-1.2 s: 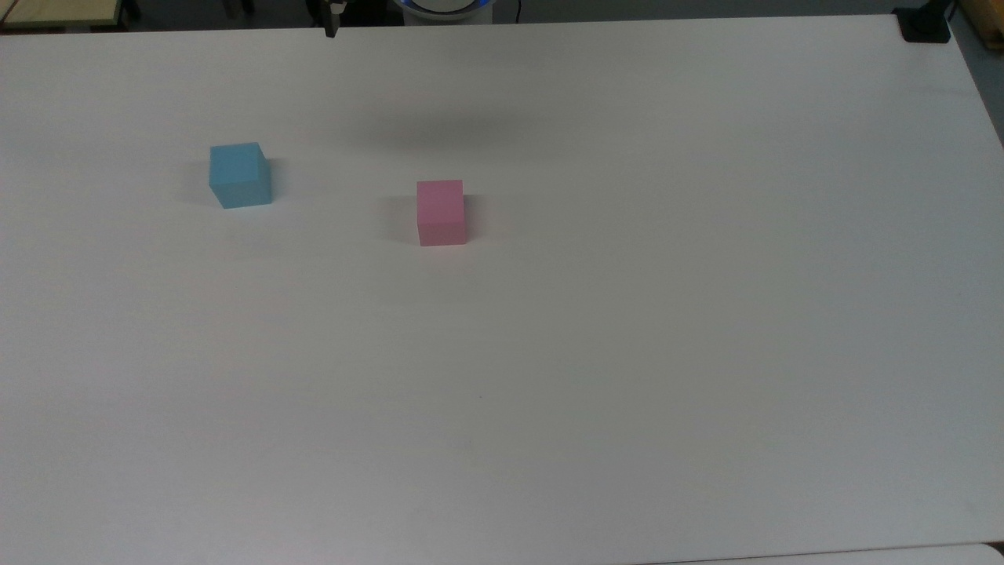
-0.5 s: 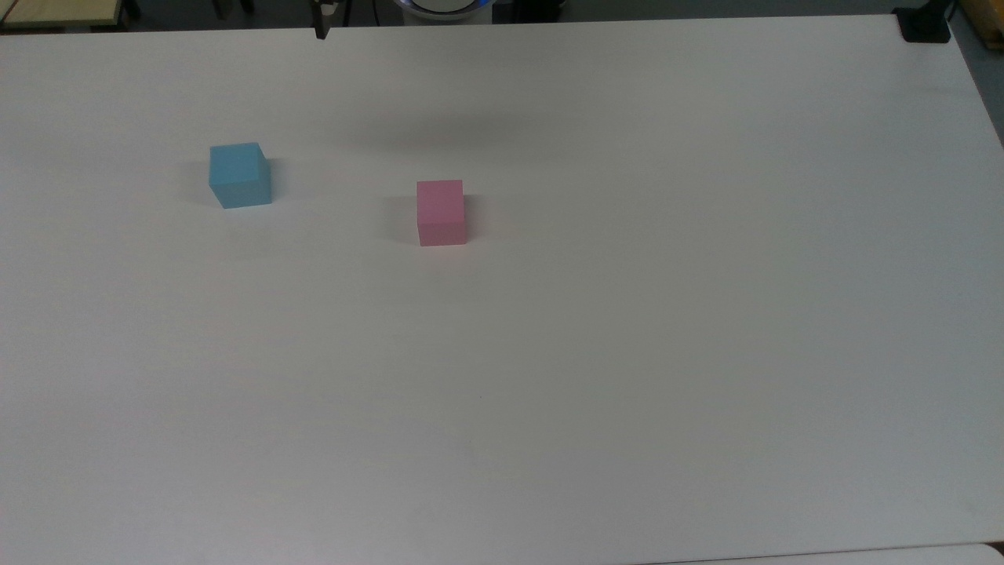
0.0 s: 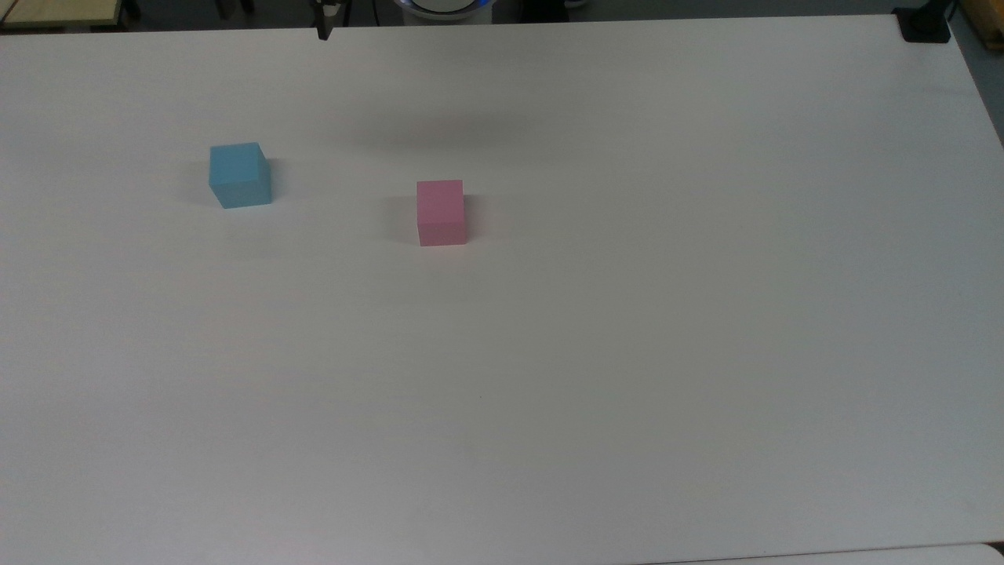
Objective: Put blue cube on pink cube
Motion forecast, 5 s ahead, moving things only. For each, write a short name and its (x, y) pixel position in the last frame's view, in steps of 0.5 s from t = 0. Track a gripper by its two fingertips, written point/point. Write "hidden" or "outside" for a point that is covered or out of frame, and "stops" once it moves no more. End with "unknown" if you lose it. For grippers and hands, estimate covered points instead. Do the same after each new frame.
black robot gripper: (223, 17)/(323, 39) (213, 9)/(314, 32) outside outside (238, 3)/(337, 24) (238, 7)/(337, 27) (232, 34)/(328, 47) (218, 95)/(304, 97) (208, 143)/(287, 147) (202, 162)/(277, 168) (189, 161)/(263, 168)

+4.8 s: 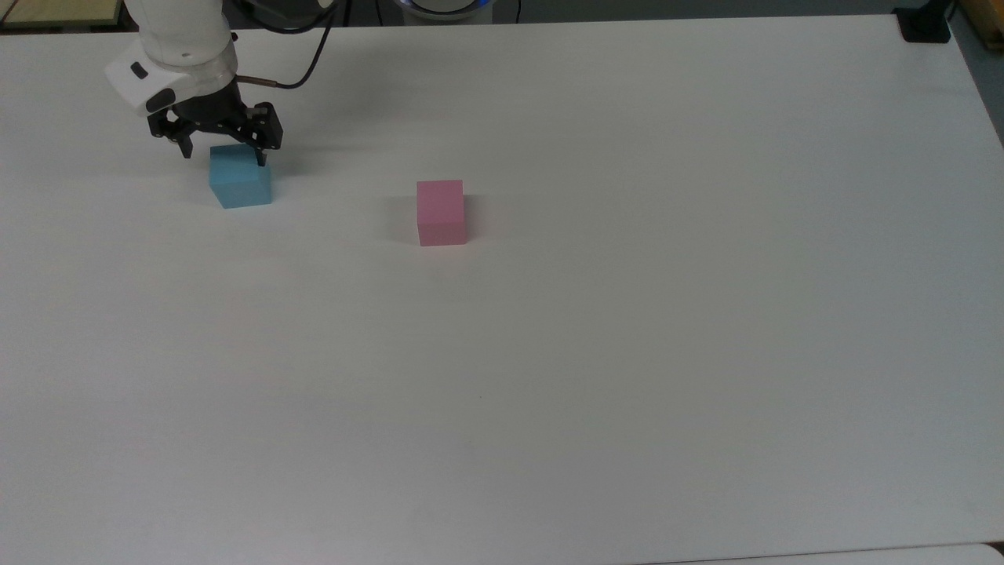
blue cube: (240, 176) (236, 176) (237, 161) (265, 129) (311, 99) (393, 123) (432, 169) (436, 180) stops
black robot gripper: (187, 157)/(262, 165) (195, 168)/(266, 175) (207, 153)/(262, 163) (232, 119)/(293, 130) (275, 87)/(342, 99) (359, 113)/(424, 125) (403, 167)/(460, 170) (407, 178)/(463, 179) (406, 179)/(463, 180) (393, 169)/(464, 174) (332, 90)/(419, 106)

